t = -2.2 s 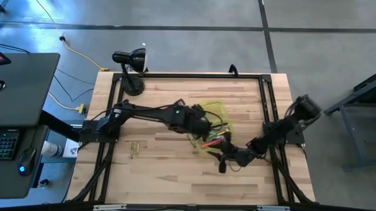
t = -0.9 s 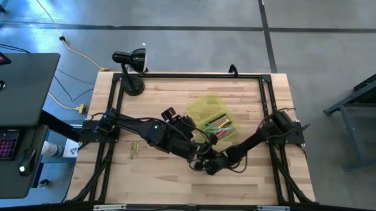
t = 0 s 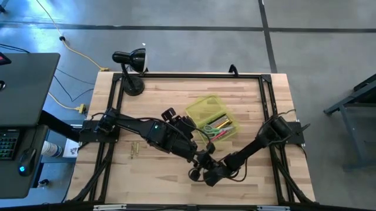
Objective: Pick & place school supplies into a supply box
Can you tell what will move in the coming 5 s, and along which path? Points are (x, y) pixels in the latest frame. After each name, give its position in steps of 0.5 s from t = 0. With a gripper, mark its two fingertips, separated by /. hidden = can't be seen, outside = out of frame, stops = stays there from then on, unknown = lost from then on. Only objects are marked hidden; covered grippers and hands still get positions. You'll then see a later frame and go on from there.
robot's right gripper: (188, 156)/(190, 152) (188, 148)/(191, 144) (186, 144)/(189, 141) (184, 150)/(186, 147) (186, 153)/(188, 149) (191, 143)/(193, 140) (188, 144)/(190, 141) (190, 141)/(192, 137) stops

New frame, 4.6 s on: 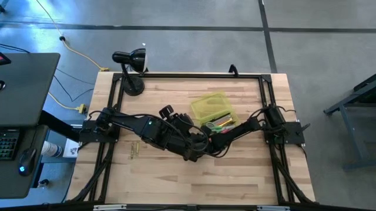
robot's left gripper: (184, 118)/(189, 126) (184, 118)/(189, 126) (184, 118)/(189, 126) (184, 118)/(189, 126) (184, 118)/(190, 126) (183, 132)/(187, 141) (181, 145)/(186, 151) (173, 158)/(178, 164) (157, 161)/(162, 167) (140, 148)/(146, 149) (136, 148)/(142, 149)
robot's right gripper: (191, 142)/(192, 139) (192, 141)/(192, 140) (213, 129)/(213, 129) (222, 124)/(222, 124) (224, 123)/(224, 122) (220, 124)/(222, 121) (209, 131)/(209, 128) (210, 140)/(210, 137) (214, 140)/(214, 137) stops

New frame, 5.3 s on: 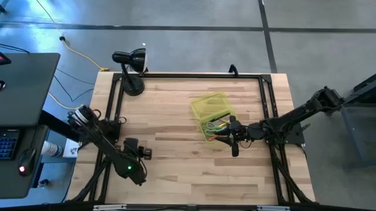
robot's left gripper: (135, 145)/(140, 146) (135, 146)/(141, 147) (137, 145)/(143, 146) (135, 146)/(140, 146) (139, 144)/(140, 144) (155, 147)/(156, 147) (200, 137)/(200, 137) (214, 127)/(215, 128) (214, 122)/(216, 125) (210, 119)/(213, 123) (179, 112)/(183, 115)
robot's right gripper: (215, 138)/(215, 135) (215, 138)/(215, 135) (215, 138)/(215, 135) (215, 139)/(215, 135) (215, 140)/(215, 136) (215, 140)/(215, 136) (220, 136)/(220, 133) (228, 130)/(229, 126) (229, 130)/(229, 127) (229, 133)/(229, 130) (228, 134)/(228, 131)

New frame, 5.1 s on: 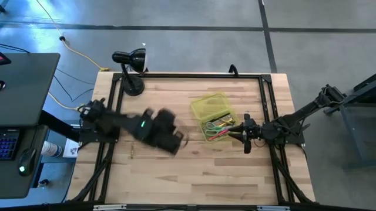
robot's left gripper: (170, 117)/(175, 121) (173, 165)/(176, 170) (181, 167)/(183, 172) (186, 159)/(190, 164) (164, 145)/(168, 148) (149, 155)/(154, 156) (137, 147)/(142, 149) (129, 150)/(134, 151) (131, 147)/(136, 148) (138, 145)/(143, 146) (139, 145)/(144, 147)

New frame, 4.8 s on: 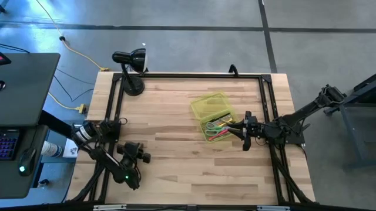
robot's left gripper: (140, 144)/(144, 145) (137, 146)/(141, 148) (138, 145)/(142, 147) (142, 146)/(142, 147) (165, 143)/(166, 143) (199, 128)/(200, 129) (217, 124)/(217, 125) (217, 120)/(218, 122) (217, 118)/(220, 122) (213, 116)/(216, 118) (198, 112)/(198, 112)
robot's right gripper: (228, 130)/(228, 126) (228, 130)/(228, 126) (228, 130)/(228, 126) (228, 130)/(228, 126) (228, 129)/(228, 126) (228, 131)/(228, 128) (228, 125)/(229, 121) (228, 126)/(229, 123) (228, 126)/(229, 123) (229, 119)/(231, 116) (235, 102)/(235, 102)

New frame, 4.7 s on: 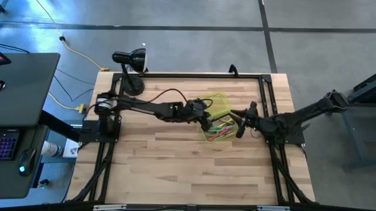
robot's left gripper: (209, 114)/(211, 116) (185, 114)/(186, 114) (187, 119)/(188, 119) (191, 114)/(191, 114) (190, 111)/(191, 111) (192, 107)/(193, 107) (195, 105)/(195, 105) (194, 105)/(194, 106) (198, 104)/(198, 104) (201, 107)/(201, 107) (204, 104)/(205, 104)
robot's right gripper: (229, 115)/(230, 112) (236, 101)/(236, 101) (237, 99)/(237, 99) (232, 100)/(232, 100) (230, 98)/(230, 98) (226, 97)/(226, 97) (225, 96)/(225, 96) (227, 95)/(227, 95) (231, 96)/(231, 96) (235, 100)/(235, 100) (241, 99)/(241, 99)

